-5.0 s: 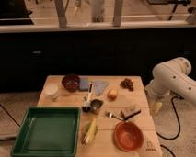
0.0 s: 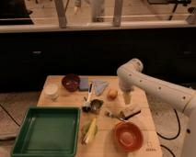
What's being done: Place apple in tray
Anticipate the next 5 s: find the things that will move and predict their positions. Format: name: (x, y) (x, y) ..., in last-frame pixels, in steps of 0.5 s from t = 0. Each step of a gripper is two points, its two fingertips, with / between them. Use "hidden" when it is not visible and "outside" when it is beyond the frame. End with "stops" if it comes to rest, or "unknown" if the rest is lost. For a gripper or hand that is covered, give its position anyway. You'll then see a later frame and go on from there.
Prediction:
robot's right gripper: (127, 104)/(120, 87) (127, 104)/(120, 87) (127, 104)/(119, 87) (127, 104)/(118, 88) (127, 104)/(118, 89) (127, 105)/(116, 90) (127, 106)/(115, 91) (127, 104)/(115, 90) (128, 102)/(115, 88) (126, 100)/(112, 88) (122, 100)/(110, 90)

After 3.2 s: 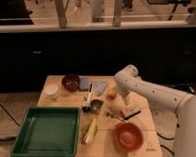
robot's right gripper: (126, 105)/(115, 91) (128, 103)/(116, 89) (127, 101)/(114, 88) (124, 100)/(110, 89) (120, 99)/(111, 92) (117, 96)/(115, 95) (117, 95)/(116, 95) (117, 93)/(116, 93) (118, 93)/(117, 92) stops

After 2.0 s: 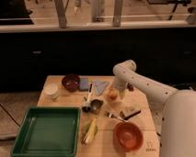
red-yellow apple: (112, 94) (113, 94) (113, 94) (114, 94) (114, 94) (115, 94) (115, 94) (116, 93) stops
robot's right gripper: (120, 99)/(111, 92) (117, 96)/(115, 95) (117, 95)/(116, 95) (117, 93)/(116, 93) (118, 93)/(117, 92) (119, 93)/(118, 92) (119, 94)/(118, 93) (120, 95)/(116, 92) (122, 96)/(113, 92) (125, 97)/(112, 91) (120, 96)/(114, 93)

